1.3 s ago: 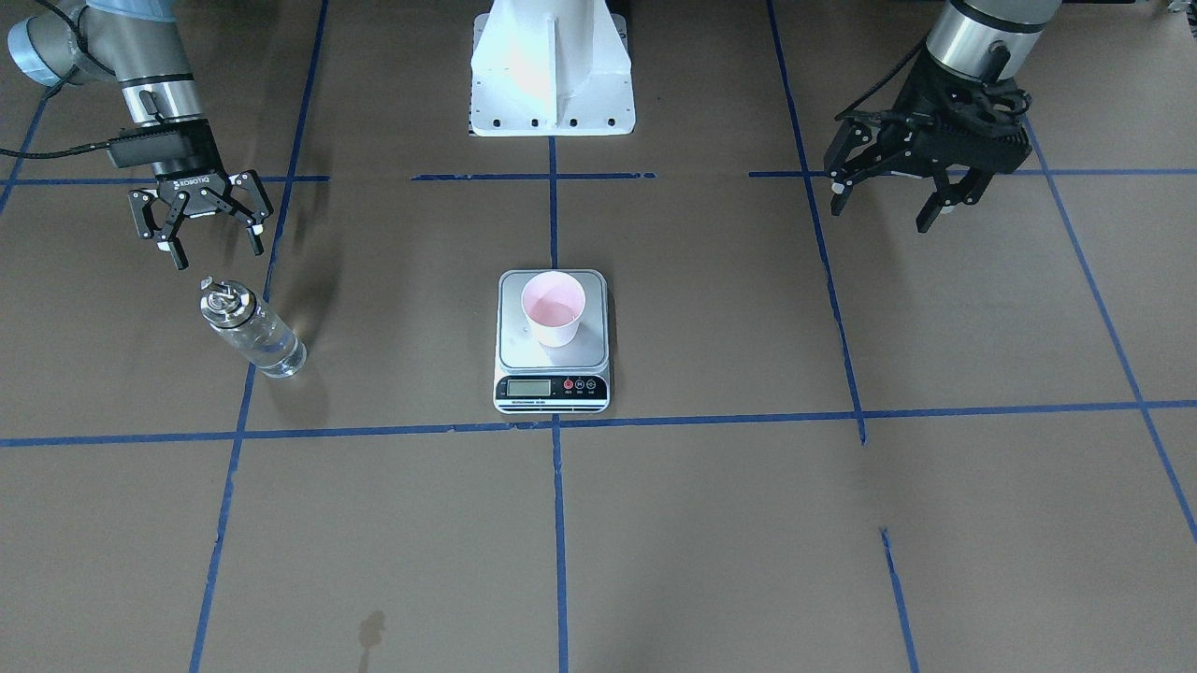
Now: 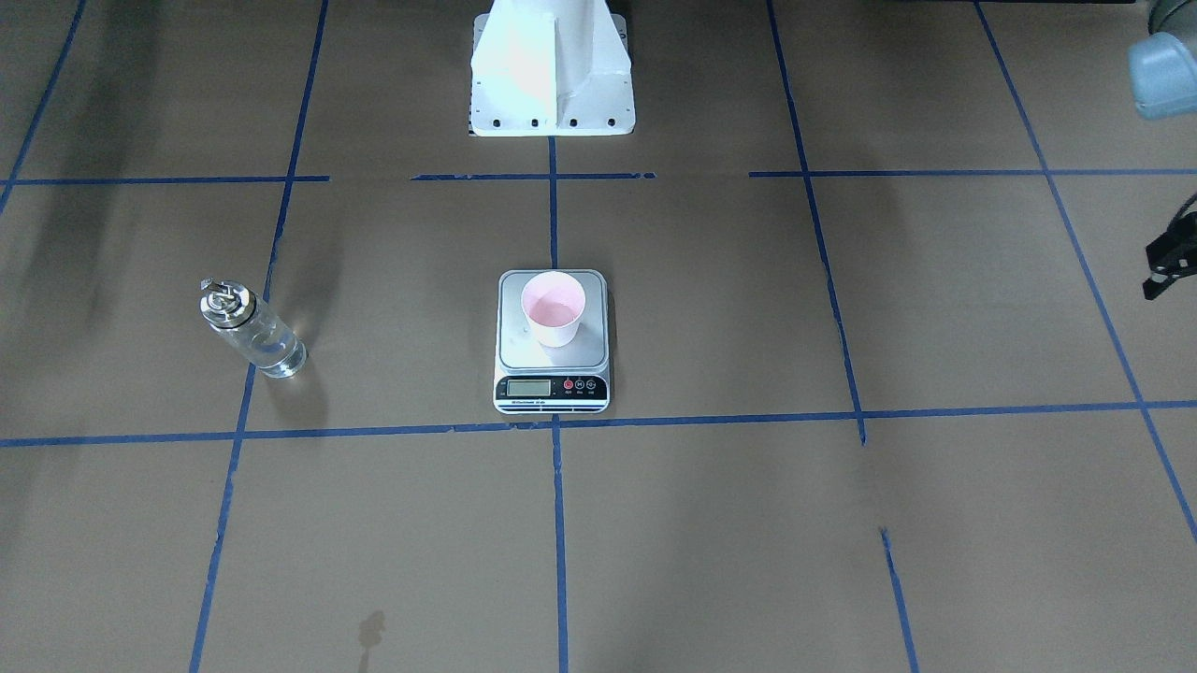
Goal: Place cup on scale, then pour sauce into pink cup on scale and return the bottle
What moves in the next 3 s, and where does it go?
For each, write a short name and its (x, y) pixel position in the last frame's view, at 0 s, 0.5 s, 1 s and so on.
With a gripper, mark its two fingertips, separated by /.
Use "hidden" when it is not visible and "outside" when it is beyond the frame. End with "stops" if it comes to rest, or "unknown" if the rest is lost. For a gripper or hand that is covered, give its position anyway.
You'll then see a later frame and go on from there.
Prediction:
robot's left gripper: outside/(1143, 292) outside outside stops

